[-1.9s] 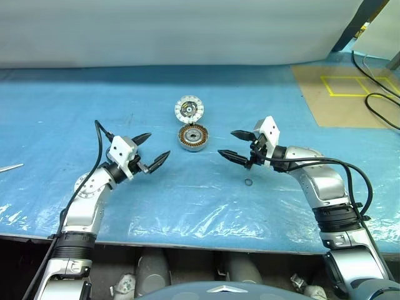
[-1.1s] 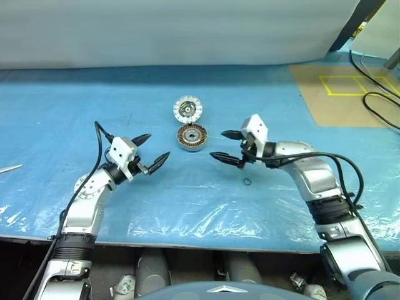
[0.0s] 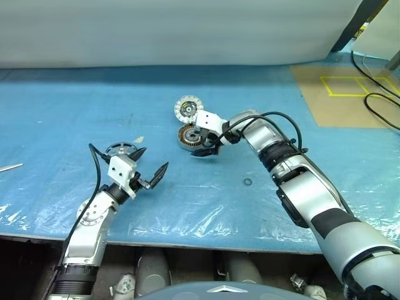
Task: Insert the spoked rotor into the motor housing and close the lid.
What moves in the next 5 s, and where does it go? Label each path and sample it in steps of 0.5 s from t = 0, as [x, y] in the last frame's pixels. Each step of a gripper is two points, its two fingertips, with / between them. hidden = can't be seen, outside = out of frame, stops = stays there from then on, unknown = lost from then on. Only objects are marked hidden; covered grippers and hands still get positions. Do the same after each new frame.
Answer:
motor housing with copper coils: [193, 137] [192, 148] [190, 162] [187, 173] stops
round silver motor lid: [189, 109] [185, 120] [179, 132] [176, 143] [178, 141] [181, 139] stops
small dark ring washer: [248, 182] [248, 182] [248, 182] [248, 182] [248, 182] [248, 182] [248, 182] [248, 182] [248, 182] [249, 181] [233, 164]
left gripper: [147, 148]/[169, 162] [146, 151]/[168, 166] [146, 157]/[167, 173] [149, 159]/[170, 177] [152, 159]/[171, 179] [154, 158]/[172, 181] [160, 161]/[177, 183] stops
right gripper: [193, 133]/[191, 154] [191, 145]/[190, 165] [189, 158]/[190, 177] [189, 168]/[191, 185] [204, 156]/[201, 176] [220, 143]/[212, 166] [246, 160]/[237, 182] [252, 170]/[242, 191] [251, 175]/[242, 192] [252, 176]/[247, 186] [235, 161]/[232, 167]

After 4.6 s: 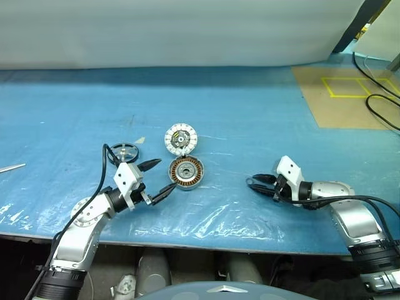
small dark ring washer: [249, 181] [225, 163] [190, 159] [185, 166] [184, 168] stops
left gripper: [162, 159]/[177, 182] [158, 161]/[174, 183] [151, 161]/[169, 182] [151, 159]/[169, 181] stops
right gripper: [252, 177]/[248, 185] [228, 160]/[225, 167] [191, 155]/[192, 163] [187, 162]/[187, 170] [185, 165]/[185, 172] [185, 165]/[186, 172] [185, 165]/[186, 172] [185, 165]/[186, 172] [183, 164]/[184, 169] [181, 163]/[182, 166] [181, 162]/[181, 165]

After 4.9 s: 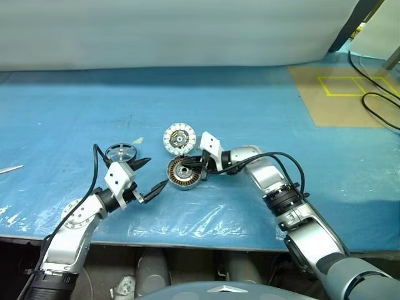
spoked rotor: [121, 154] [121, 154] [121, 154] [121, 154] [121, 154] [121, 154] [121, 154] [121, 154] [120, 155] [118, 155] [126, 138]
left gripper: [151, 158]/[169, 179] [152, 156]/[169, 177] [152, 154]/[170, 175] [135, 144]/[154, 161] [89, 130]/[111, 148] [120, 126]/[131, 146] [115, 134]/[123, 153] [119, 137]/[126, 152] [117, 145]/[123, 157] [116, 147]/[121, 158] [126, 134]/[128, 139]
right gripper: [181, 161]/[181, 164] [180, 167]/[181, 170] [178, 173]/[179, 176] [178, 155]/[179, 157] [179, 156]/[179, 159] [179, 159]/[180, 162] [180, 163]/[181, 165] [179, 162]/[180, 164] [179, 162]/[180, 164] [180, 161]/[181, 164] [187, 158]/[187, 161]

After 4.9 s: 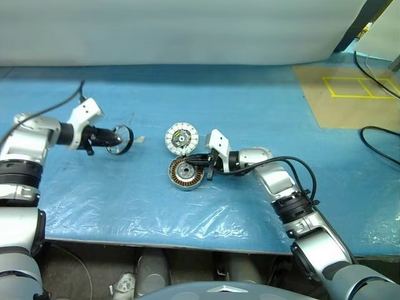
spoked rotor: [119, 140] [151, 130] [176, 143] [186, 161] [188, 165] [191, 171] stops
left gripper: [119, 137]/[122, 141] [150, 124]/[151, 132] [175, 137]/[174, 147] [184, 154]/[183, 165] [186, 158]/[184, 170] [188, 149]/[190, 170] [196, 149]/[196, 152] [180, 147]/[180, 149] [102, 91]/[104, 94] [106, 126]/[108, 129] [147, 135]/[149, 137]
right gripper: [184, 158]/[184, 161] [198, 158]/[199, 160] [209, 162]/[209, 164] [212, 164]/[212, 166] [212, 163]/[212, 165] [212, 160]/[212, 163] [211, 157]/[211, 159] [209, 154]/[209, 156] [206, 155]/[206, 157] stops

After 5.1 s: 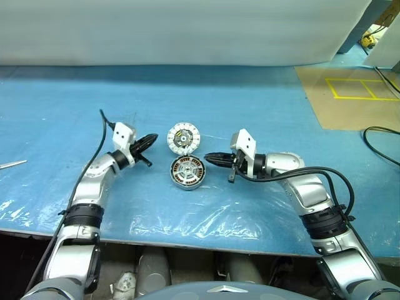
motor housing with copper coils: [188, 172] [188, 172] [201, 174] [203, 174] [203, 175] [202, 175] [199, 175] [199, 175] [198, 175] [192, 174] [190, 174]
round silver motor lid: [184, 138] [184, 138] [193, 139] [199, 140] [210, 170] [209, 171] [206, 169] [206, 169] [204, 170] [194, 170] [192, 171]
spoked rotor: [188, 171] [188, 171] [201, 172] [203, 172] [203, 173] [202, 173] [199, 173] [199, 173] [198, 173] hidden hidden
left gripper: [156, 134]/[158, 136] [175, 141]/[176, 143] [193, 142]/[194, 144] [200, 137]/[201, 140] [206, 151]/[207, 154] [177, 146]/[177, 148] [169, 166]/[169, 169] [164, 176]/[165, 179] [168, 173]/[169, 175] stops
right gripper: [204, 156]/[204, 158] [204, 154]/[204, 157] [205, 153]/[205, 156] [227, 116]/[227, 119] [230, 114]/[229, 117] [206, 144]/[199, 156] [206, 150]/[198, 174] [202, 149]/[195, 176] [201, 157]/[196, 178] [191, 157]/[187, 178] [189, 157]/[184, 178]

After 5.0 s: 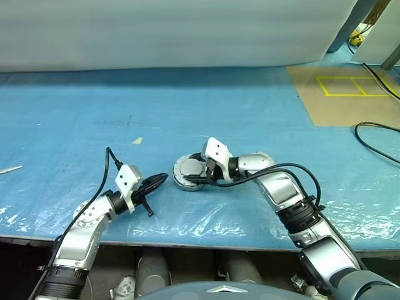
motor housing with copper coils: [190, 174] [189, 174] [190, 176] [191, 176] [191, 176] [192, 176] [193, 176] [193, 177] [195, 180] [196, 181] [197, 187]
round silver motor lid: [192, 171] [188, 173] [189, 176] [191, 174] [191, 175] [192, 174] [193, 174] [193, 175] [195, 178] [196, 179] [196, 184]
left gripper: [168, 173]/[168, 176] [167, 171]/[168, 173] [166, 171]/[168, 173] [169, 173]/[170, 175] [169, 174]/[170, 176] [173, 166]/[174, 169] [181, 170]/[181, 172] [181, 171]/[181, 173] [182, 170]/[183, 172] [184, 171]/[185, 173] [186, 171]/[187, 174]
right gripper: [189, 157]/[184, 178] [186, 161]/[179, 181] [186, 163]/[182, 184] [187, 161]/[182, 182] [186, 161]/[182, 182] [188, 161]/[184, 182] [189, 161]/[185, 182] [189, 161]/[185, 183] [188, 157]/[181, 182] [198, 165]/[197, 167] [198, 184]/[197, 186]

